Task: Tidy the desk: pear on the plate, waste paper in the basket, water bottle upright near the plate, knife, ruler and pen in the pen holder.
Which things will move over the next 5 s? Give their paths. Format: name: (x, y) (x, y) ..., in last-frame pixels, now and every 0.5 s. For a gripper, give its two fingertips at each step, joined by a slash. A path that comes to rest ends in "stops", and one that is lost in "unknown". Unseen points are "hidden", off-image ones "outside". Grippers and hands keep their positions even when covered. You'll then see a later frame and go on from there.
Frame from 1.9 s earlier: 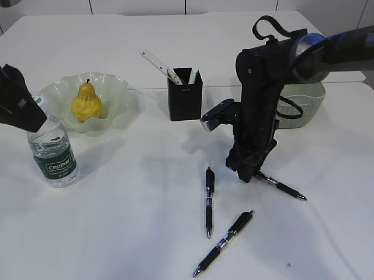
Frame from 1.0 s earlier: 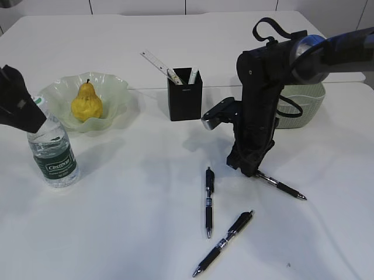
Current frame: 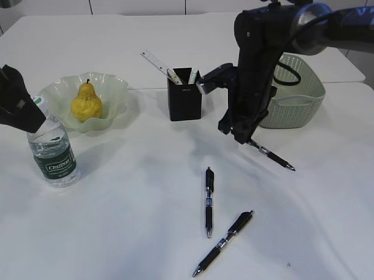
black retractable pen: (263, 150) (245, 107) (218, 74) (204, 54) (188, 32) (177, 32) (184, 36) (183, 39) (183, 43) (184, 60) (186, 76)
clear plastic ruler: (169, 75) (169, 75) (169, 75) (169, 75) (169, 75) (169, 75) (169, 75) (169, 75) (170, 75) (174, 79) (177, 82)
robot's right gripper: (242, 143)/(247, 139) (227, 99)/(232, 95) (202, 59)/(208, 57) (191, 40)/(197, 38) (179, 10)/(186, 8) (167, 6)/(173, 4) (176, 14)/(182, 14) (178, 23)/(184, 22) (176, 23)/(183, 23) (170, 28)/(184, 26) (175, 41)/(189, 39)

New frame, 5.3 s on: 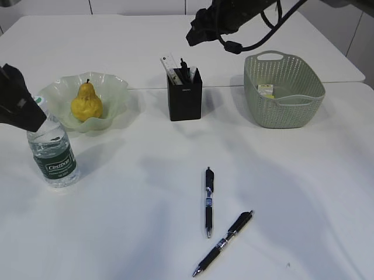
robot's left gripper: (23, 118)/(37, 124) (25, 117)/(39, 123) (26, 117)/(40, 123) (27, 116)/(41, 122) (29, 115)/(43, 120) (32, 116)/(46, 121) (33, 115)/(47, 120) (38, 108)/(52, 113) (41, 108)/(55, 112) (87, 123)/(102, 125) (140, 143)/(154, 146)
robot's right gripper: (191, 42)/(204, 38) (214, 59)/(227, 54) (223, 34)/(238, 30) (239, 42)/(256, 39) (261, 89)/(278, 85) (272, 121)/(289, 117) (289, 125)/(308, 120) (299, 124)/(318, 118) (298, 123)/(319, 120) (317, 124)/(339, 117) (326, 123)/(348, 115)

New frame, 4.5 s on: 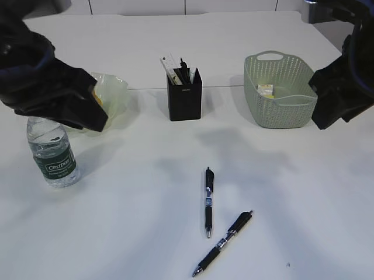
robot's left gripper: (89, 125)/(104, 126) (142, 143)/(156, 145) (171, 157)/(184, 166) (194, 152)/(206, 160) (193, 164)/(205, 172) (197, 169)/(209, 177) (202, 189)/(214, 197) (215, 179)/(228, 184) (199, 183)/(214, 186) (203, 175)/(223, 177) (199, 184)/(219, 186)
robot's right gripper: (318, 124)/(339, 117) (326, 123)/(348, 115) (327, 123)/(348, 115) (338, 121)/(360, 112) (373, 87)/outside outside outside outside outside outside outside

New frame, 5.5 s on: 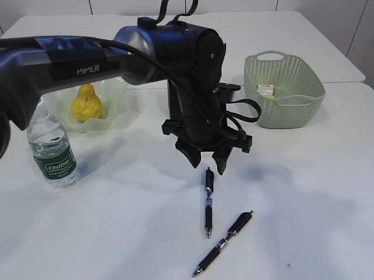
black retractable pen: (209, 202) (209, 202) (209, 202) (209, 202) (209, 202) (209, 202) (209, 202) (209, 202) (209, 202) (209, 192) (207, 193)
robot's left gripper: (203, 166)/(224, 171) (201, 174)/(223, 177) (203, 185)/(225, 188) (206, 183)/(228, 184) (203, 182)/(224, 184) (201, 187)/(222, 188) (200, 186)/(221, 188) (199, 187)/(219, 189) (202, 192)/(220, 193) (212, 183)/(218, 184) (210, 182)/(214, 182)

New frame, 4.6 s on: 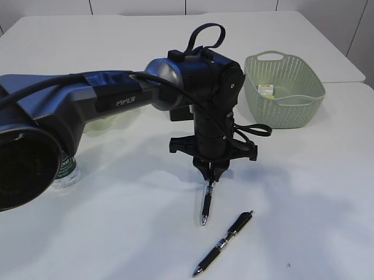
black retractable pen: (209, 190) (206, 194) (220, 163) (209, 126) (198, 88) (201, 69) (205, 58) (194, 18) (170, 2) (153, 0) (156, 0)
robot's left gripper: (213, 177)/(218, 178) (210, 182)/(214, 182) (223, 152)/(227, 153) (228, 100)/(232, 101) (205, 67)/(209, 68) (207, 53)/(212, 54) (212, 42)/(216, 43) outside outside outside outside

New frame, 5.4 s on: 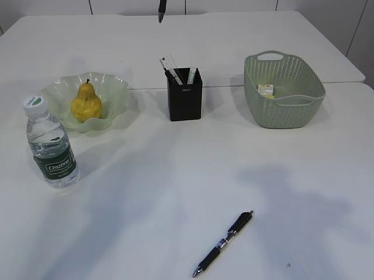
black retractable pen: (164, 0) (177, 0) (177, 5) (175, 3) (174, 1) (180, 4) (186, 20) (185, 32) (189, 34) (188, 44) (188, 73)
robot's left gripper: outside outside outside outside outside outside outside (190, 22)/(194, 22) stops

